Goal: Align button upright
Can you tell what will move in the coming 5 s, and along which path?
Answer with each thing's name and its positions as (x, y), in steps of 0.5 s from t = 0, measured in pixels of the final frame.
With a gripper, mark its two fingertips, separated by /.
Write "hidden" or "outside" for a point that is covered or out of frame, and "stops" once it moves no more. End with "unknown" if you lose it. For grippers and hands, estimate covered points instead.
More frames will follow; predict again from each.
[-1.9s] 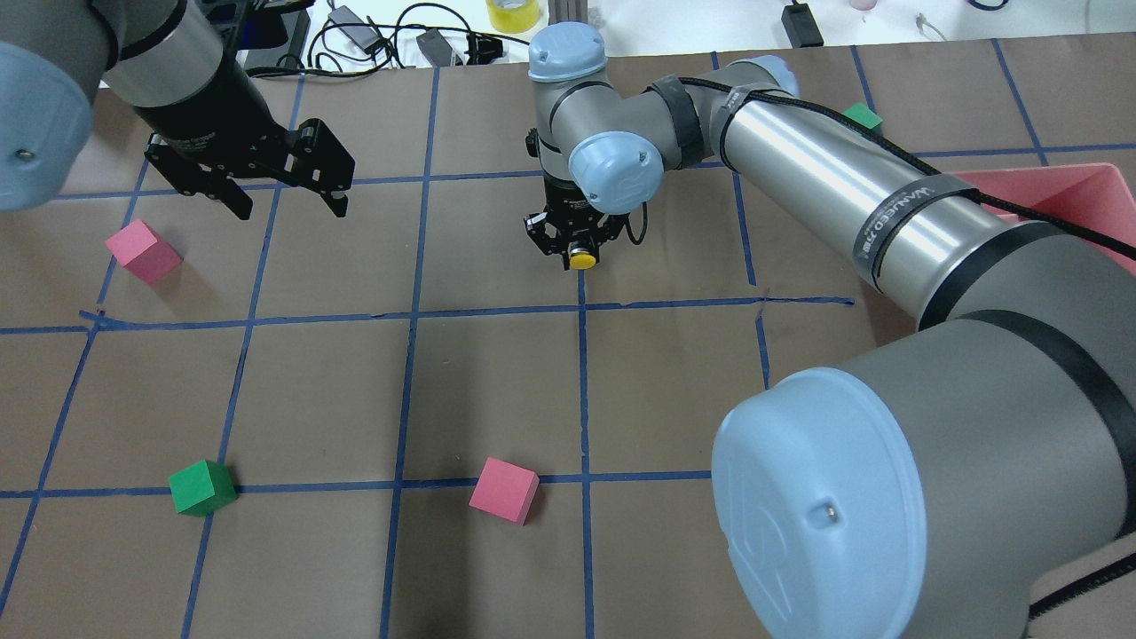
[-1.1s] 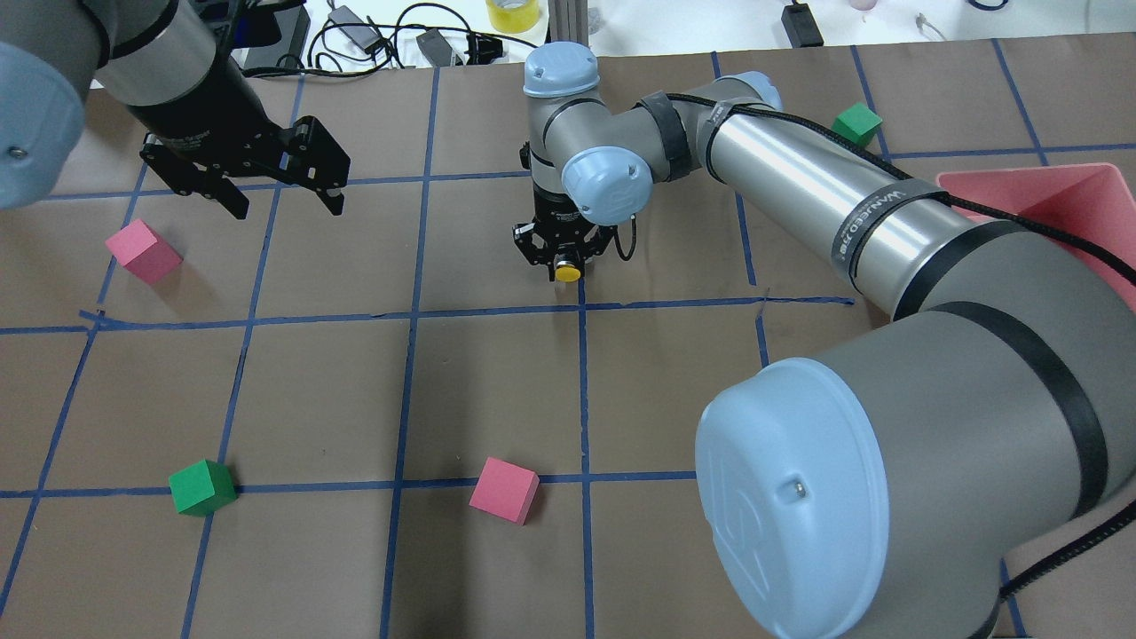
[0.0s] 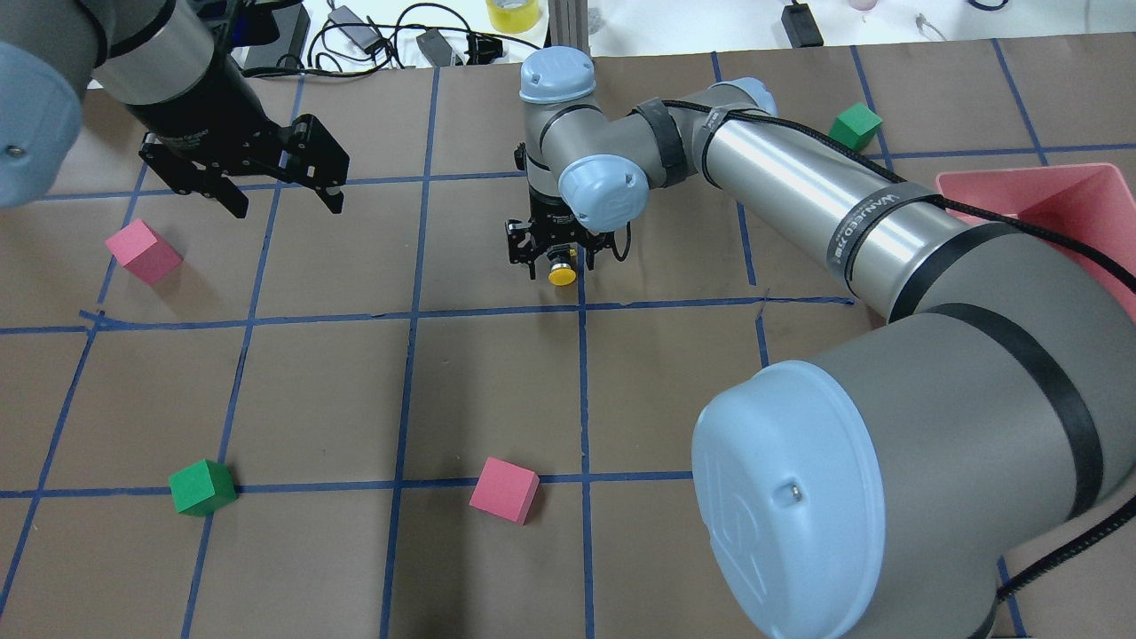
robot's right gripper: (540, 275)/(583, 269) (530, 243)/(593, 234) (600, 188)/(668, 186) (712, 146)/(787, 152) (757, 139)/(833, 139) (770, 127)/(850, 126) (777, 131)/(860, 130) (782, 131)/(867, 130) (796, 151)/(883, 149) (811, 157)/(901, 153) (809, 160)/(900, 157)

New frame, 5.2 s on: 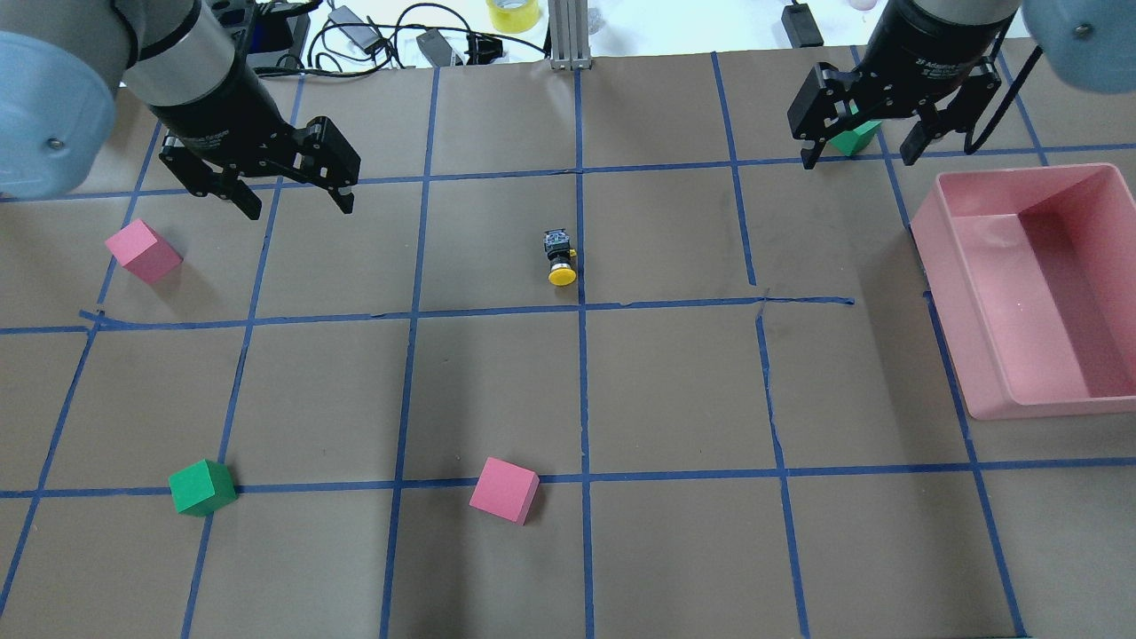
robot's left gripper: (261, 212)/(346, 206) (329, 202)/(407, 195) (439, 223)/(510, 210) (511, 267)/(577, 250) (532, 279)/(592, 262) (538, 280)/(596, 264) (539, 280)/(596, 265) (539, 286)/(598, 273) (542, 276)/(603, 269) (542, 286)/(604, 286) (542, 295)/(603, 295)

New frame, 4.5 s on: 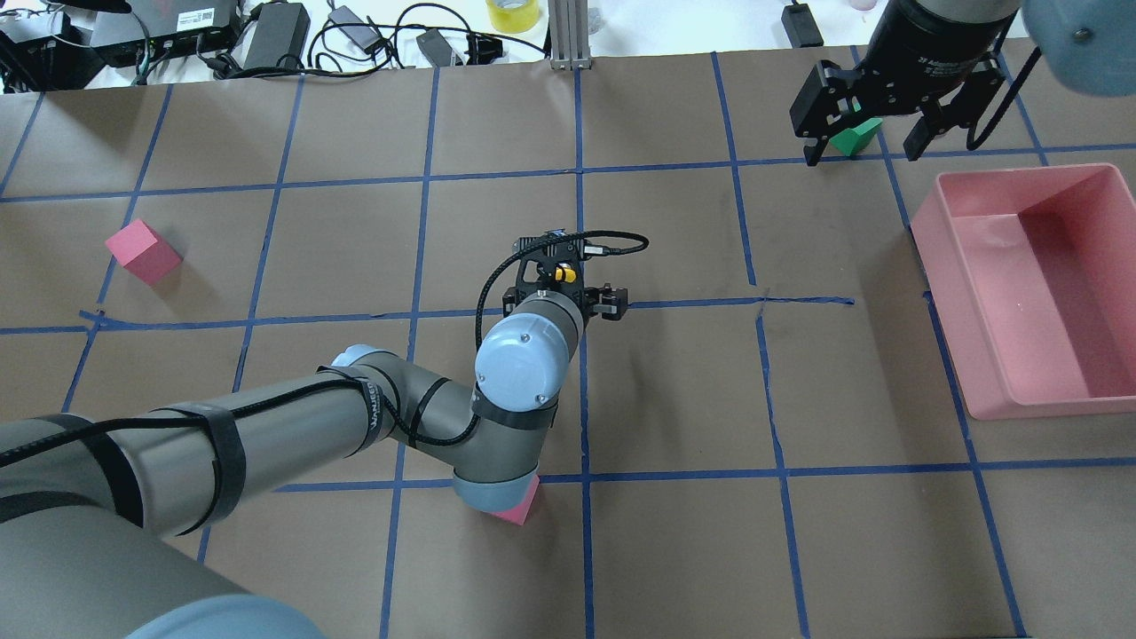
yellow-capped push button: (559, 257) (559, 257) (559, 257) (559, 257) (559, 257) (559, 257) hidden hidden hidden (576, 277) (569, 272)
robot's left gripper: (542, 287)/(604, 287) (542, 296)/(602, 296) (545, 285)/(605, 285) (541, 279)/(599, 278) (542, 273)/(593, 272) (554, 272)/(579, 272) (553, 265)/(579, 264) (555, 265)/(581, 263) (562, 259)/(590, 253) (570, 290)/(596, 278) (557, 274)/(582, 260)

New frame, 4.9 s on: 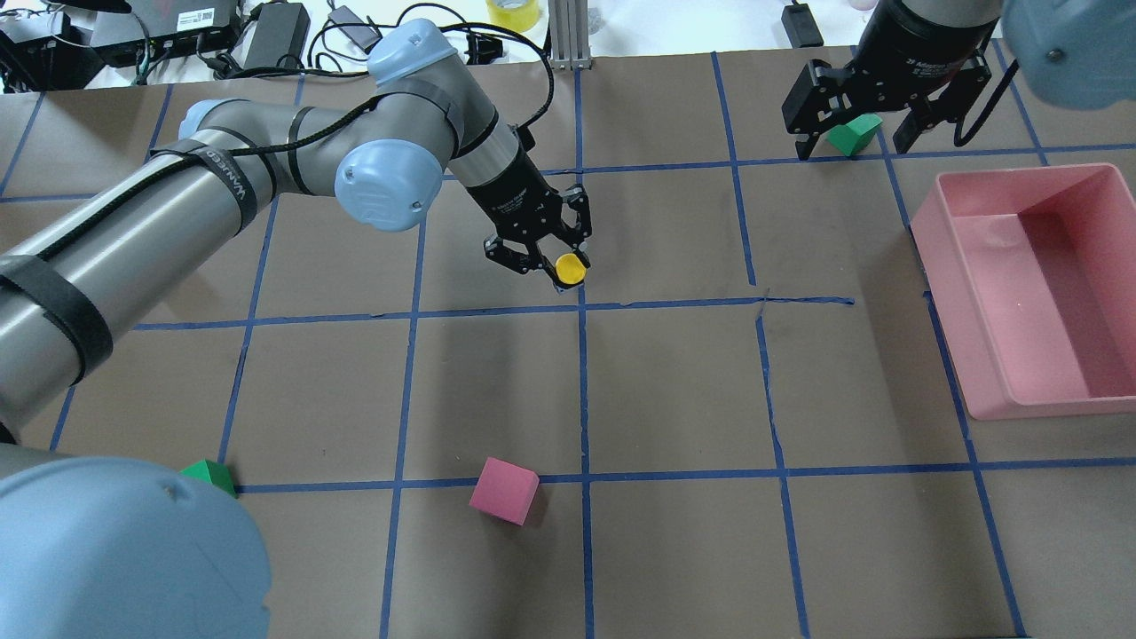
robot's left gripper: (560, 278)/(584, 264) (562, 277)/(584, 260) (570, 284)/(592, 267) (569, 290)/(591, 273) (551, 299)/(599, 263) (511, 275)/(572, 242) (413, 242)/(495, 227) (315, 196)/(406, 197) (293, 179)/(383, 178) (276, 174)/(367, 170) (272, 174)/(363, 171)
robot's right gripper: (803, 153)/(893, 148) (804, 153)/(894, 148) (803, 155)/(893, 149) (803, 156)/(893, 151) (804, 156)/(894, 151) (806, 156)/(897, 151) (789, 158)/(880, 152) (770, 167)/(860, 158) (767, 168)/(856, 160) (768, 172)/(857, 164) (767, 193)/(854, 185)

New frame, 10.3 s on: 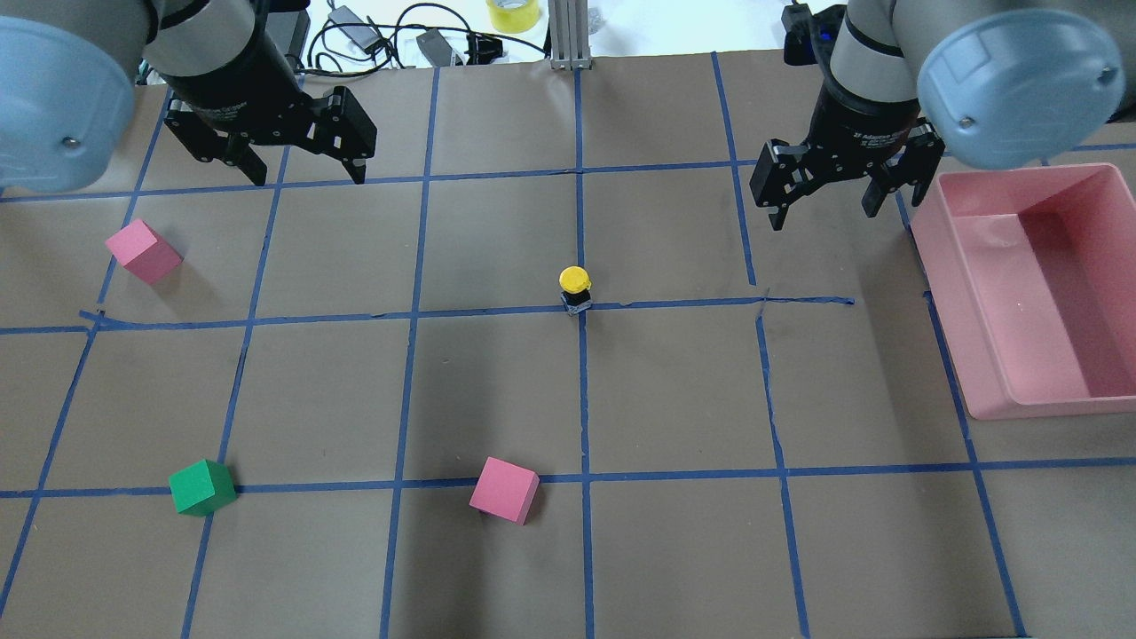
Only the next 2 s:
robot's right gripper: (778, 224)/(864, 213) (783, 223)/(870, 211) (794, 197)/(885, 186) stops

